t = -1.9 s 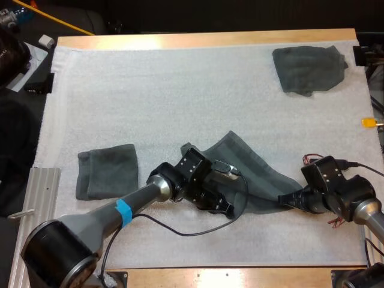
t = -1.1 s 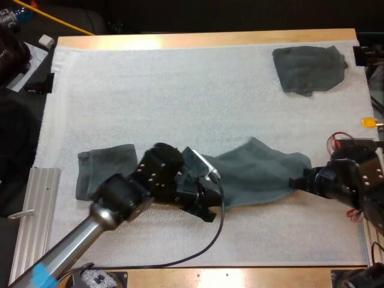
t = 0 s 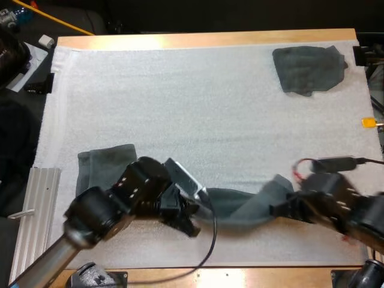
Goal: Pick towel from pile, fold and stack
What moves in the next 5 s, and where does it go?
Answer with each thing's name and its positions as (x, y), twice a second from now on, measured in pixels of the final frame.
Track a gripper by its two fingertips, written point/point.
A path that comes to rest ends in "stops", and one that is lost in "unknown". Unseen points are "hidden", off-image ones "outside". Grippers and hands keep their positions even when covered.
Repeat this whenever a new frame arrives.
dark gray towel: (241, 205) (233, 197) (230, 184) (228, 173) (228, 165) stops
left gripper: (199, 207)/(197, 210) (196, 174)/(194, 178) (194, 159)/(193, 162) (190, 147)/(189, 144) (193, 130)/(182, 135) (184, 142)/(168, 158) (174, 167)/(159, 187) (169, 188)/(155, 207) (164, 209)/(151, 228) stops
right gripper: (271, 212)/(271, 208) (254, 162)/(254, 158) (259, 144)/(260, 140) (262, 129)/(262, 125) (264, 116)/(268, 120) (277, 126)/(284, 135) (286, 151)/(294, 159) (287, 178)/(296, 183) (288, 204)/(298, 206) (277, 196)/(285, 193) (275, 193)/(278, 180)

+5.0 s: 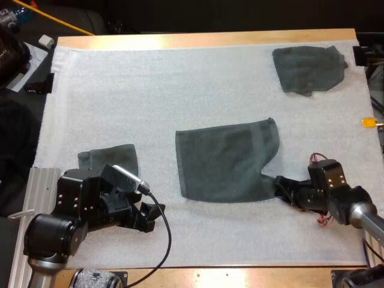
left gripper: (164, 208)/(152, 226) (166, 203)/(153, 223) (182, 204)/(168, 213) (199, 204)/(183, 203) (202, 200)/(187, 198) (205, 199)/(190, 196) (201, 199)/(198, 196) (196, 201)/(194, 199) (197, 196)/(191, 200) (199, 192)/(187, 191) (199, 196)/(191, 192)
right gripper: (275, 193)/(278, 180) (276, 185)/(277, 179) (278, 190)/(279, 185) (280, 195)/(281, 190) (280, 195)/(281, 190) (280, 195)/(281, 191) (280, 196)/(281, 191) (280, 199)/(281, 194) (284, 202)/(284, 197) (283, 197)/(285, 192) (283, 195)/(284, 190)

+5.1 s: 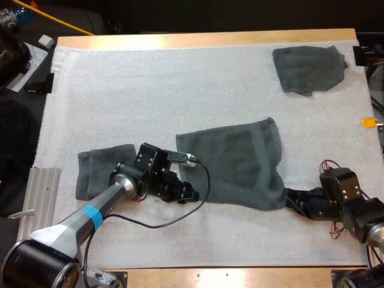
dark gray towel: (232, 166) (232, 166) (232, 175) (233, 179) (233, 179) (232, 178) (232, 178) (231, 181) (228, 185) stops
left gripper: (199, 197)/(193, 193) (199, 199)/(197, 196) (191, 210)/(190, 207) (193, 213)/(191, 215) (193, 208)/(192, 210) (194, 206)/(192, 208) (193, 207)/(192, 210) (191, 211)/(189, 214) stops
right gripper: (283, 195)/(284, 190) (283, 195)/(284, 190) (289, 208)/(290, 203) (291, 210)/(292, 205) (286, 206)/(287, 194) (282, 203)/(282, 188) (283, 200)/(282, 188) (285, 198)/(285, 191) (287, 207)/(286, 194) (285, 209)/(284, 193) (283, 210)/(281, 193)

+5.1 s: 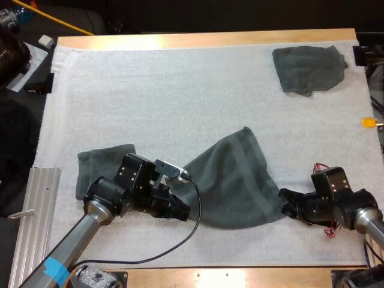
dark gray towel: (228, 186) (228, 191) (229, 196) (230, 198) (228, 194) (228, 199) (227, 204) (226, 200) (225, 196) stops
left gripper: (190, 212)/(187, 216) (190, 219)/(185, 226) (190, 225)/(184, 237) (196, 217)/(191, 226) (192, 206)/(187, 216) (186, 214)/(176, 232) (185, 213)/(177, 230) (190, 201)/(185, 216) (195, 191)/(189, 207) (198, 186)/(196, 200) (202, 187)/(200, 197)
right gripper: (283, 211)/(281, 193) (287, 213)/(285, 198) (291, 215)/(290, 203) (284, 210)/(283, 196) (278, 202)/(281, 189) (281, 212)/(284, 203) (277, 211)/(279, 203) (272, 201)/(274, 195) (269, 194)/(272, 189) (266, 192)/(269, 187) (266, 193)/(268, 188)

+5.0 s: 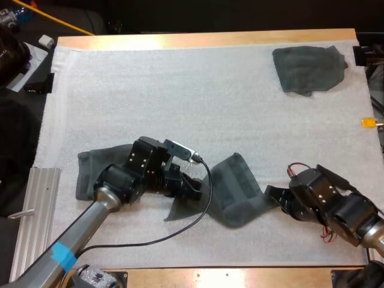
dark gray towel: (223, 195) (228, 184) (227, 196) (222, 208) (217, 208) (213, 205) (210, 186) (208, 167) stops
left gripper: (202, 187)/(200, 197) (191, 182)/(184, 205) (188, 188)/(175, 214) (181, 199)/(172, 221) (179, 194)/(175, 213) (178, 186)/(176, 201) (178, 166)/(176, 171) (177, 146)/(176, 142) (185, 124)/(172, 131) (179, 133)/(167, 145) (164, 165)/(153, 184)
right gripper: (266, 193)/(268, 188) (274, 181)/(275, 177) (278, 190)/(279, 185) (272, 191)/(273, 187) (262, 187)/(263, 182) (254, 179)/(255, 174) (257, 151)/(259, 147) (260, 123)/(262, 119) (252, 109)/(261, 114) (254, 119)/(266, 127) (242, 163)/(248, 163)

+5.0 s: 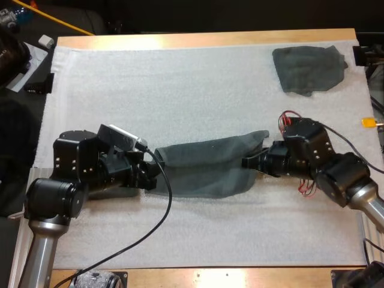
dark gray towel: (208, 167) (208, 167) (208, 168) (208, 164) (207, 157) (222, 135) (235, 137) (240, 178) (241, 181) stops
left gripper: (164, 165)/(153, 184) (160, 184)/(148, 203) (160, 187)/(149, 205) (160, 189)/(149, 207) (160, 191)/(149, 208) (160, 192)/(149, 209) (160, 192)/(149, 209) (160, 192)/(149, 209) (160, 192)/(149, 209) (160, 193)/(149, 209) (161, 197)/(150, 212)
right gripper: (242, 163)/(248, 163) (235, 191)/(250, 192) (225, 190)/(239, 189) (224, 178)/(233, 176) (223, 162)/(225, 158) (223, 137)/(224, 133) (230, 152)/(230, 148) (247, 227)/(245, 224) (247, 232)/(244, 227) (252, 230)/(263, 230) (250, 233)/(262, 235)

